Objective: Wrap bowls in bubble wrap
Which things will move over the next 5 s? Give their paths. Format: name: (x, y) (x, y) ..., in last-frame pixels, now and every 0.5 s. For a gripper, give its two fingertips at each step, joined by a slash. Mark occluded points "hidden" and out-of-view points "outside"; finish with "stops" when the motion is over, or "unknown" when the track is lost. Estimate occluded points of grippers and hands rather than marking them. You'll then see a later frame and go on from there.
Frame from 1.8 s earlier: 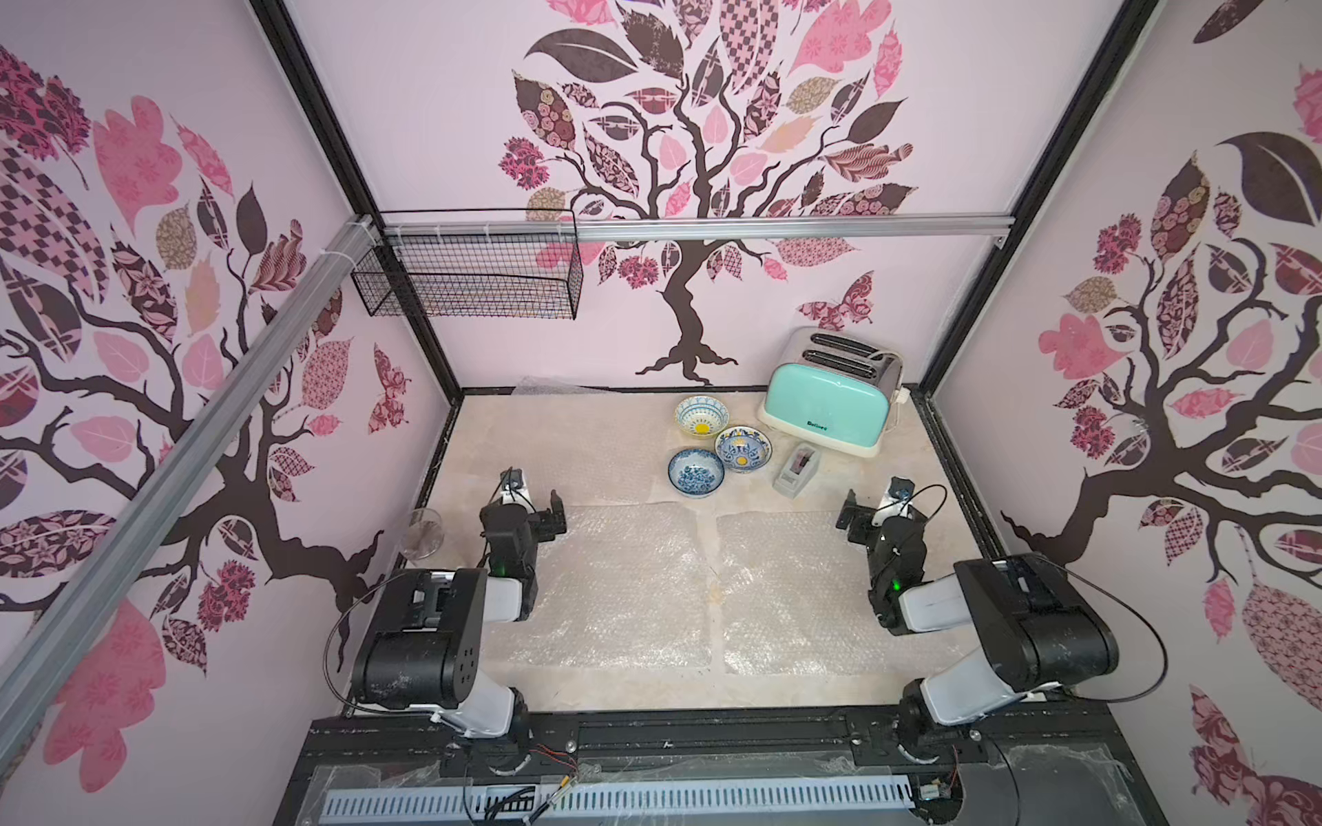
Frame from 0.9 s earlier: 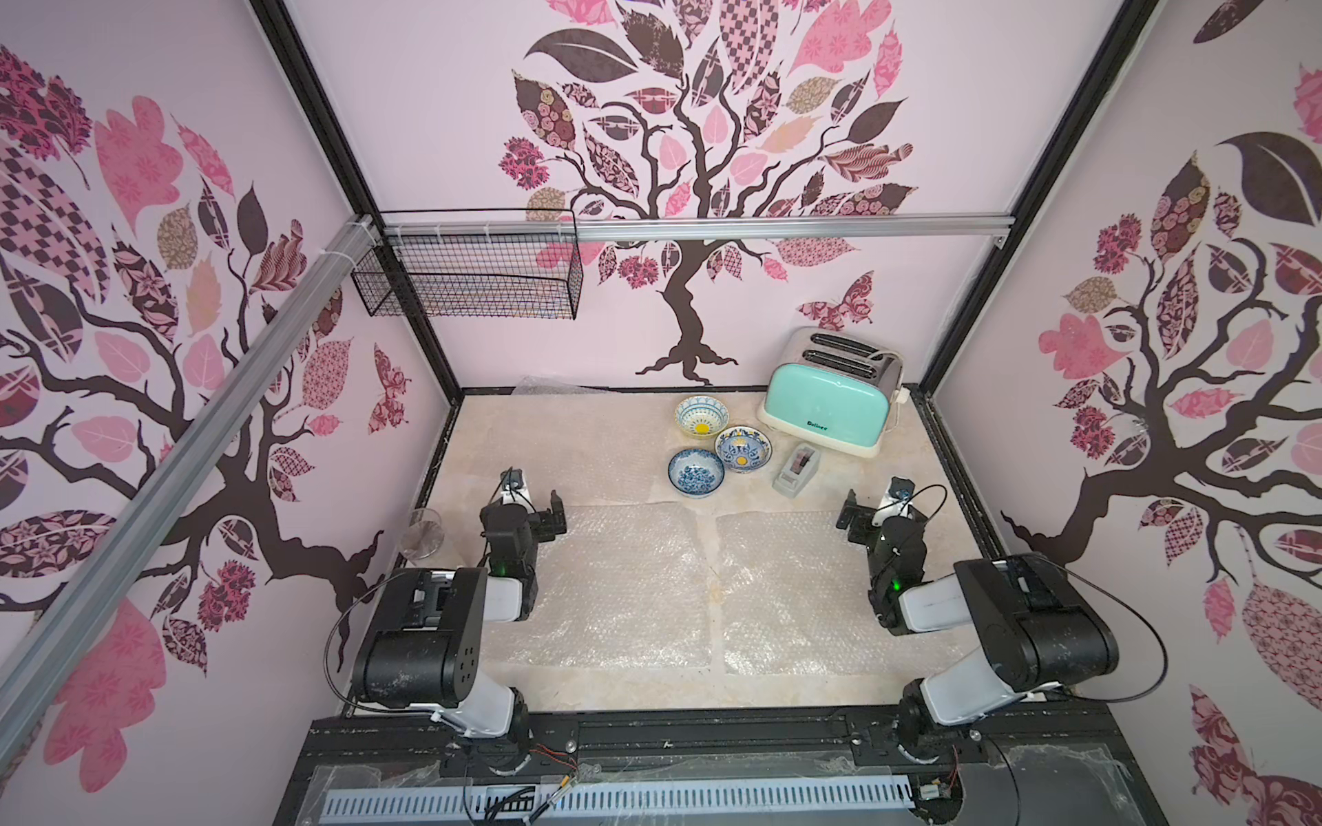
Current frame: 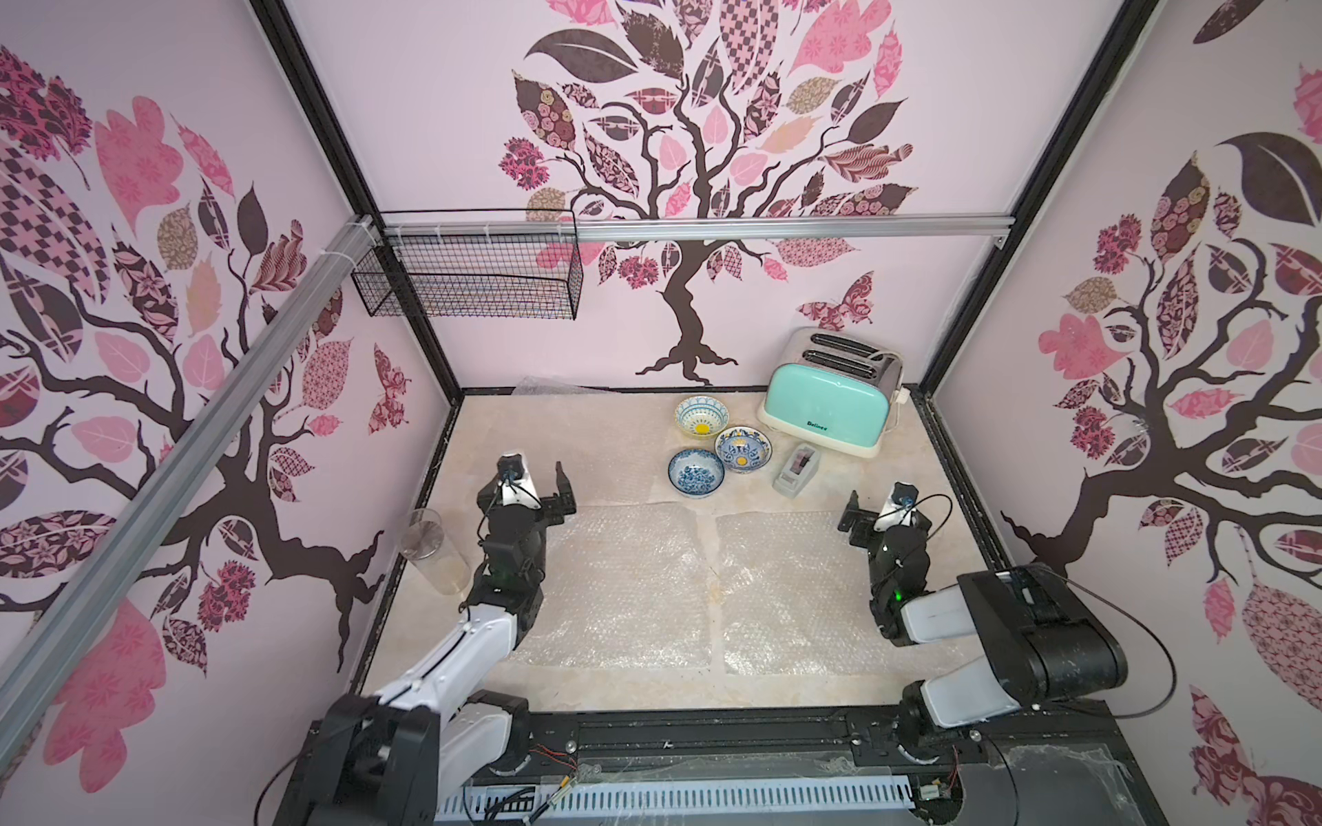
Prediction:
bubble wrap sheet: (832, 589) (832, 589) (832, 589) (832, 589) (854, 589) (875, 589) (887, 589) (875, 564) stops
robot's left gripper: (502, 473)/(558, 464) (529, 450)/(574, 431) (514, 534)/(566, 525) (509, 539)/(563, 531) stops
robot's right gripper: (853, 492)/(905, 503) (859, 461)/(895, 476) (762, 522)/(789, 529) (766, 557)/(797, 570) (820, 548)/(854, 570) (805, 517)/(842, 532) (857, 551)/(893, 576) (828, 515)/(867, 534) (756, 473)/(788, 482) (716, 471)/(739, 486) (709, 476)/(725, 488)

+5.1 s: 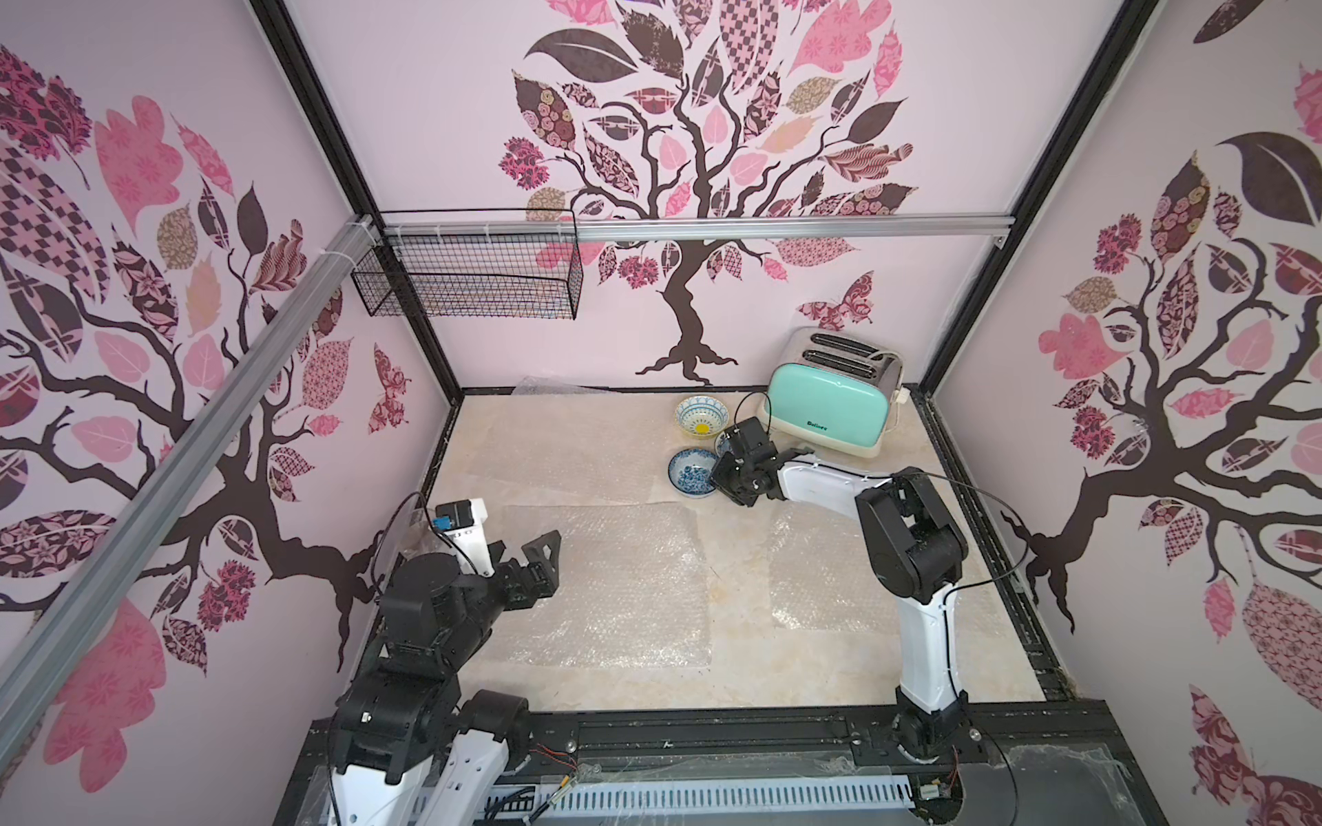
blue floral bowl: (696, 471) (700, 473) (708, 448) (792, 484) (800, 506) (806, 515) (803, 518) (729, 547) (661, 566) stops
bubble wrap sheet: (595, 584) (595, 584) (595, 584) (595, 584) (595, 584) (628, 583) (661, 579) stops
robot's left gripper: (505, 543)/(560, 535) (505, 544)/(560, 535) (532, 544)/(576, 537) (605, 562)/(643, 563) (652, 578)/(680, 577) (692, 579)/(716, 577) (722, 563)/(748, 562) (568, 520)/(602, 505) (551, 526)/(585, 508) (544, 528)/(580, 508) (544, 535)/(572, 512)
robot's right gripper: (709, 477)/(723, 488) (714, 485)/(717, 487) (726, 457)/(729, 459) (808, 499)/(812, 501) (817, 514)/(821, 515) (827, 518)/(831, 520) (828, 521)/(832, 522) (726, 551)/(730, 551) (683, 562)/(688, 561) (673, 554)/(696, 552) (702, 534)/(730, 531)

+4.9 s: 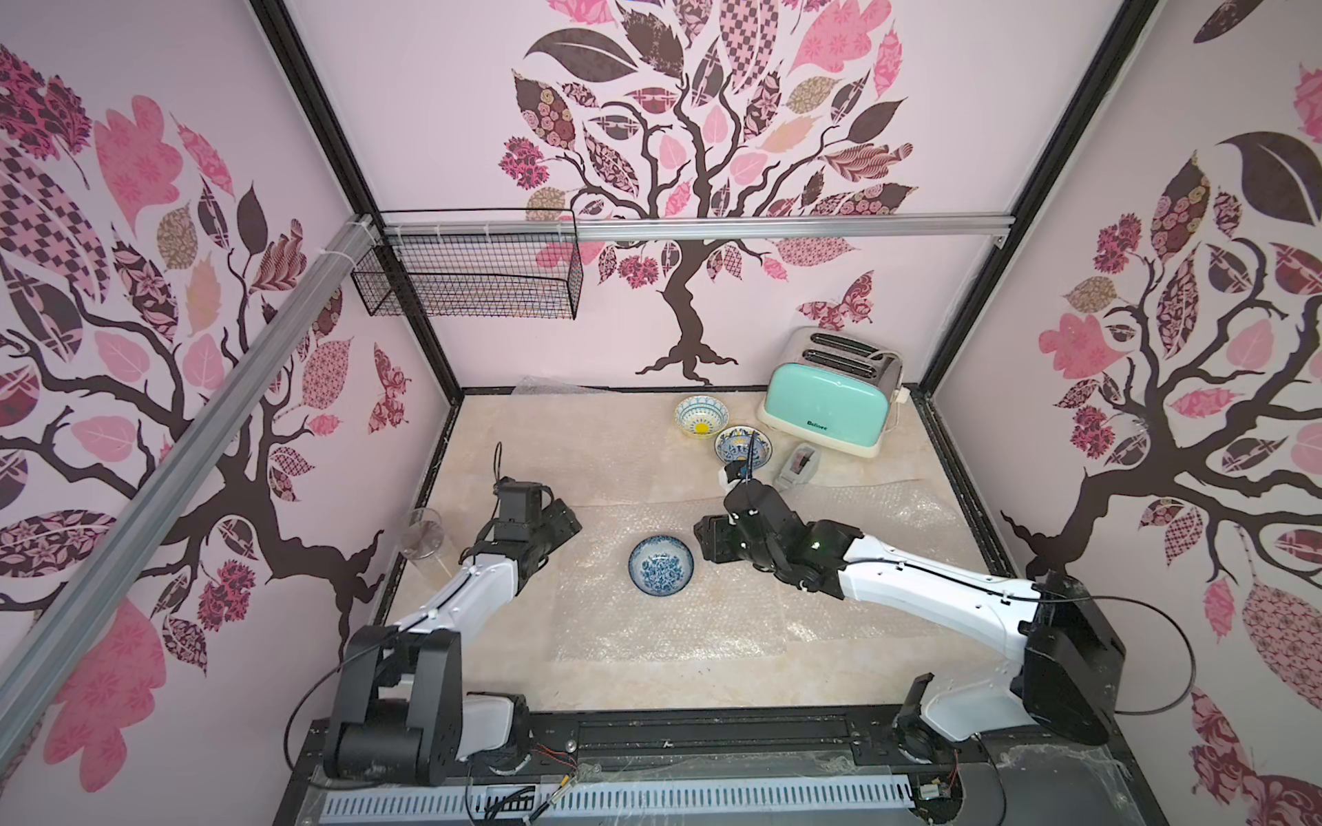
robot's left gripper: (540, 535)/(571, 513) (559, 526)/(576, 512) (574, 508)/(575, 507) (622, 511)/(623, 511) (658, 553)/(659, 553) (670, 583)/(671, 583) (672, 588)/(673, 588) (602, 548)/(642, 540) (611, 592)/(650, 582) stops
robot's right gripper: (695, 528)/(723, 525) (720, 535)/(747, 532) (727, 535)/(753, 533) (737, 533)/(763, 532) (719, 531)/(752, 529) (681, 533)/(712, 530) (672, 576)/(701, 568) (676, 576)/(705, 567) (676, 576)/(706, 566) (679, 574)/(710, 564) (725, 491)/(756, 490)

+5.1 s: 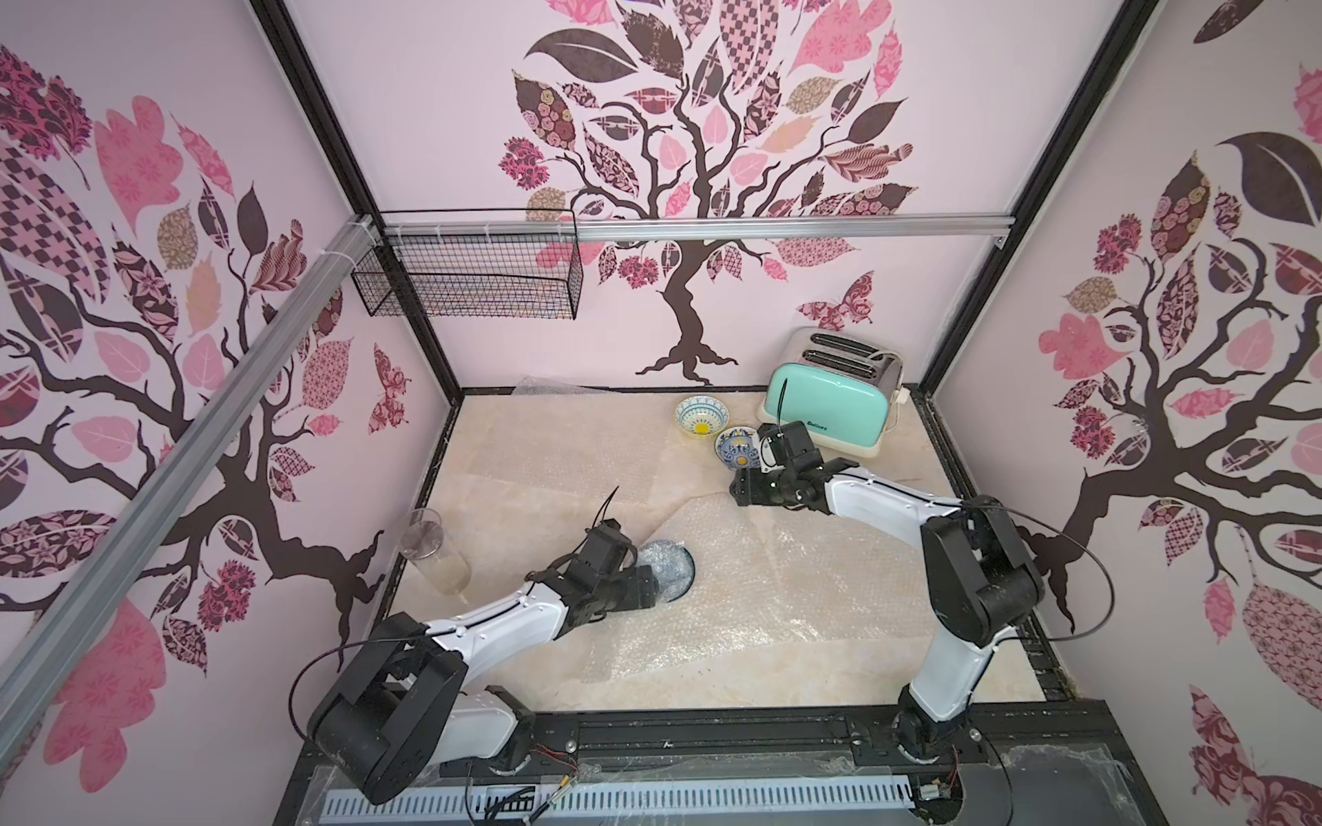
bubble wrap sheet: (688, 591) (688, 591) (685, 594) (680, 605) (680, 607) (680, 607) (680, 607) (680, 609) (680, 613) stops
robot's right gripper: (728, 490)/(758, 490) (723, 507)/(743, 506) (711, 512)/(717, 512) (673, 587)/(676, 585) (665, 594)/(668, 592) (665, 594)/(669, 592) (664, 596)/(668, 593) (663, 594)/(676, 585) (681, 635)/(693, 614) (630, 725)/(646, 672) (600, 727)/(621, 670)

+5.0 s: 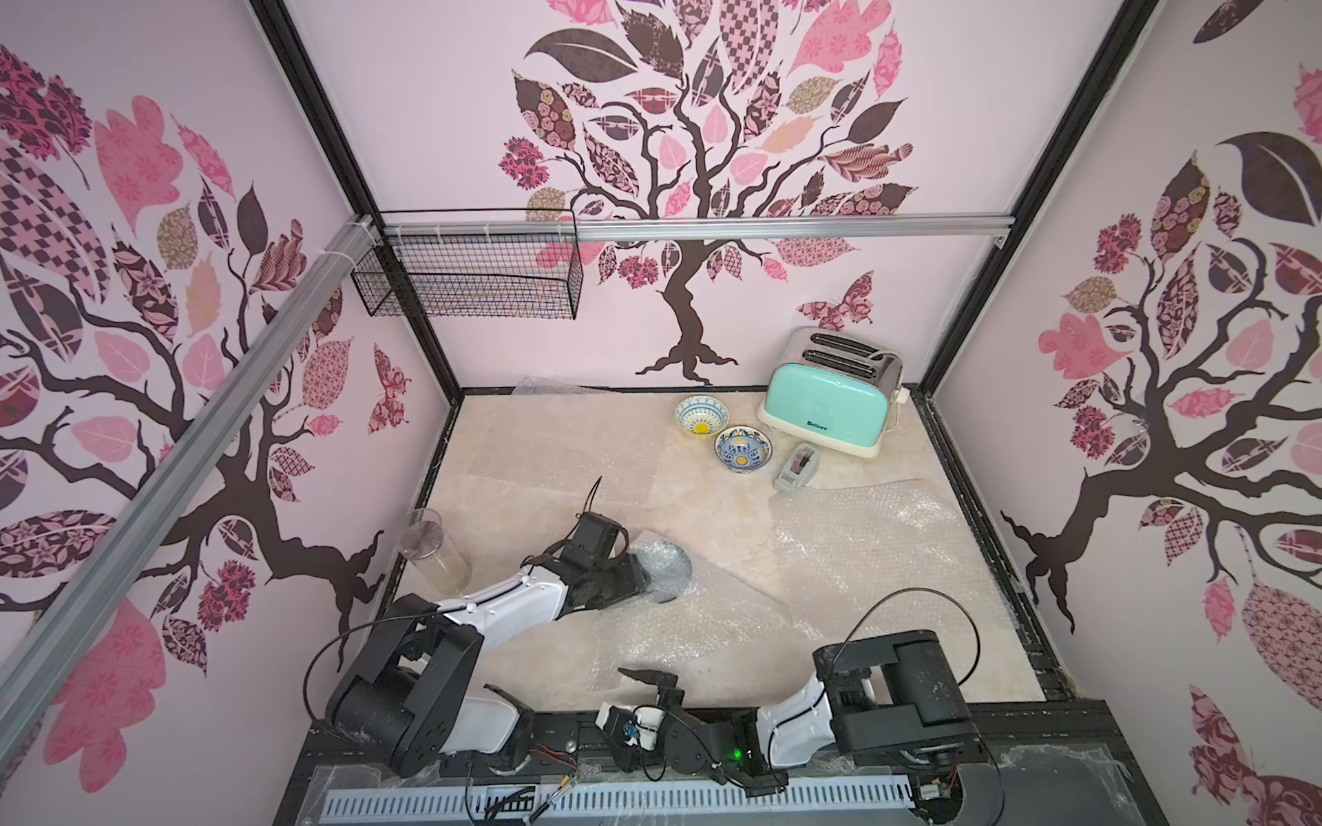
bubble wrap sheet: (680, 619) (683, 617) (687, 614) (690, 611) (693, 590) (694, 580) stops
robot's right gripper: (600, 727)/(621, 670) (593, 711)/(613, 666) (606, 678)/(611, 669) (639, 634)/(640, 632) (672, 558)/(673, 557) (665, 557)/(666, 557) (664, 559)/(665, 558) (662, 559)/(663, 559) (666, 559)/(667, 559) (669, 550)/(695, 535) (747, 560)/(779, 548)

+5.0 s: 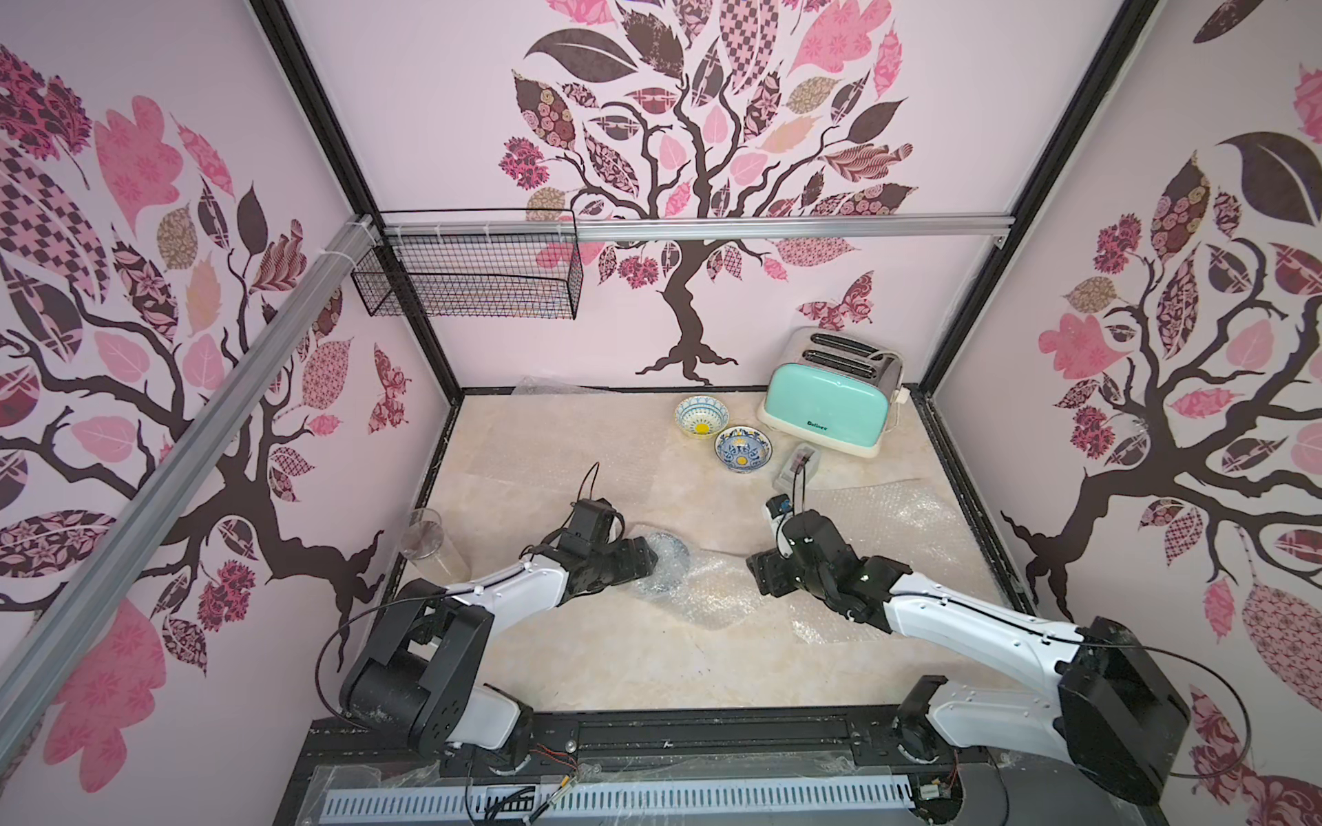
bubble wrap sheet: (694, 578) (694, 578) (694, 578) (691, 576) (683, 574) (670, 572) stops
robot's left gripper: (619, 570)/(654, 559) (619, 570)/(654, 559) (619, 570)/(653, 560) (619, 570)/(653, 560) (621, 570)/(655, 561) (624, 570)/(657, 563) (635, 576)/(665, 569) (632, 601)/(668, 589) (634, 601)/(664, 590) (635, 599)/(662, 589) (625, 603)/(662, 590)
robot's right gripper: (747, 562)/(780, 550) (752, 584)/(783, 571) (745, 573)/(772, 561) (748, 569)/(751, 567) (710, 575)/(711, 574) (671, 543)/(672, 543) (663, 546)/(664, 546) (657, 541)/(658, 542) (659, 549)/(660, 549) (649, 565)/(651, 566) (647, 573)/(650, 573)

